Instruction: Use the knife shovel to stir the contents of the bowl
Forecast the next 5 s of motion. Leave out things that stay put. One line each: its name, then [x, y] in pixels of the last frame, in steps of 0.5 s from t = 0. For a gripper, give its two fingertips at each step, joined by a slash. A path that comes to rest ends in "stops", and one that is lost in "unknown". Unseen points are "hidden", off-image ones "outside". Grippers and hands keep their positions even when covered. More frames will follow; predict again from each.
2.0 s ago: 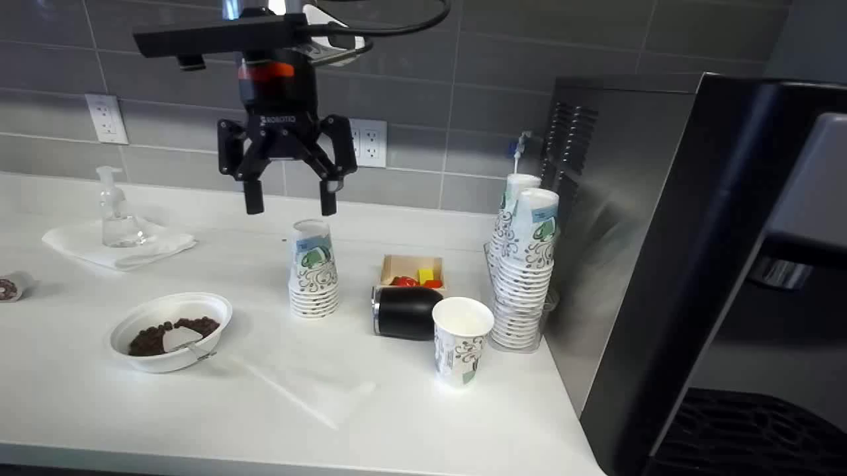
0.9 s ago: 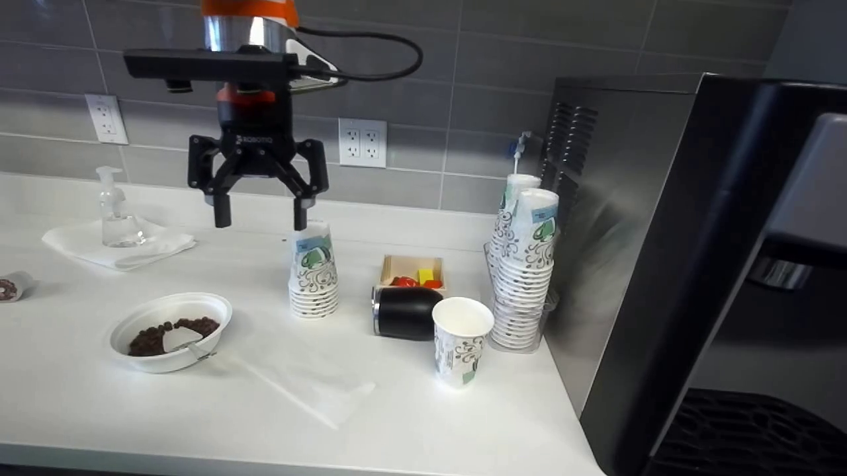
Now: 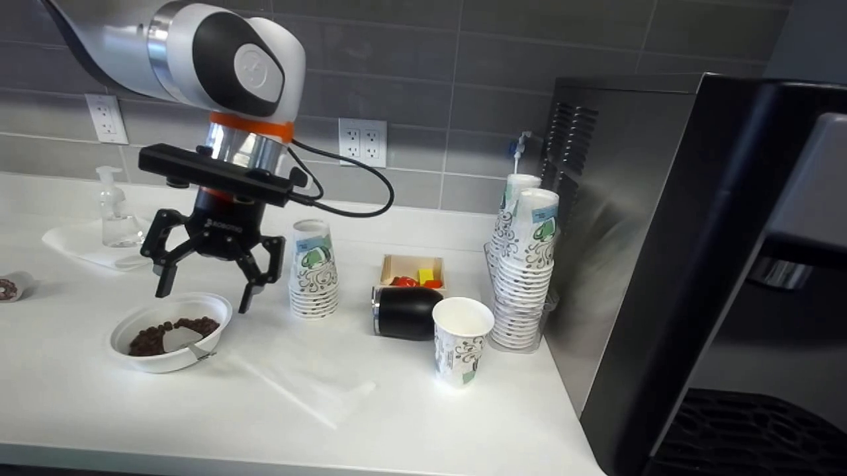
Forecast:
white bowl of coffee beans: [171, 332] [171, 332] [171, 332] [187, 328] [203, 324] [216, 321] [216, 321] [217, 320] [217, 320] [213, 321] [203, 323]
metal knife shovel: [189, 344] [189, 344] [189, 344] [192, 343] [194, 342] [196, 341] [195, 331] [197, 316] [202, 307] [207, 308] [207, 302]
gripper: [242, 312]/[166, 299] [237, 346]/[164, 329] [226, 368]/[154, 348] [217, 384]/[155, 365] [192, 382]/[172, 376] [184, 374]/[181, 373] [184, 361]/[181, 361] [195, 334]/[192, 334] [197, 323]/[194, 324] [207, 326]/[204, 327] [203, 314]/[199, 315]

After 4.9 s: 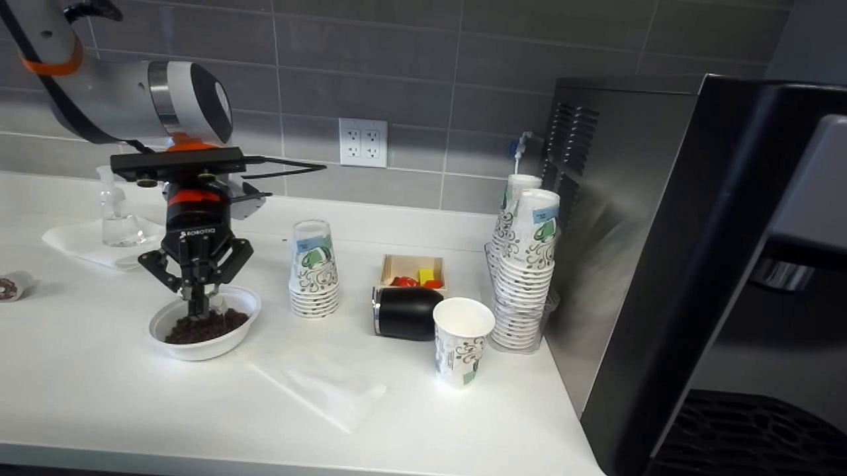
gripper: [204, 316]/[200, 317] [202, 303]/[199, 303] [221, 290]/[218, 291] [230, 289]/[227, 290] [223, 295]/[220, 295] [216, 292]/[213, 293] [223, 282]/[220, 283] [223, 288]/[220, 289] [214, 297]/[211, 298] [216, 291]/[213, 292] [223, 289]/[220, 291]

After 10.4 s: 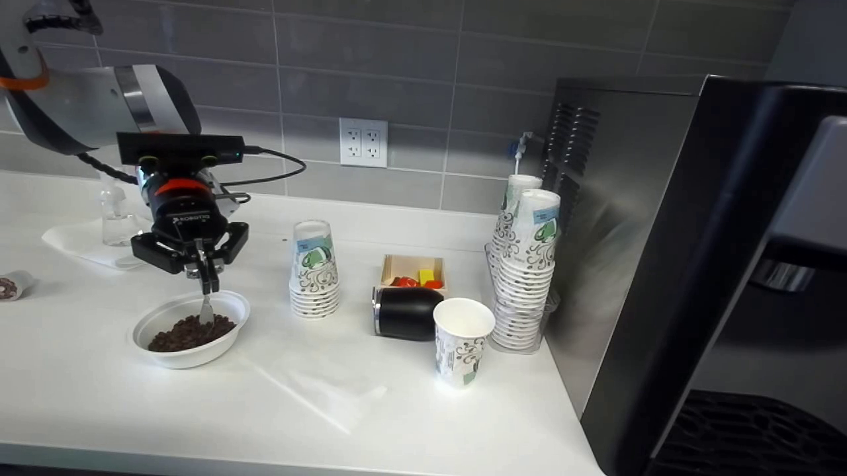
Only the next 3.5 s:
metal knife shovel: [204, 303] [208, 300] [209, 298] [199, 302] [202, 306] [209, 317] [215, 333] [218, 342]
gripper: [217, 286]/[214, 287] [218, 287]/[215, 288] [216, 293]/[213, 294] [210, 296]/[207, 297] [213, 305]/[210, 305] [228, 314]/[225, 314] [233, 316]/[225, 317] [252, 317]/[200, 319]

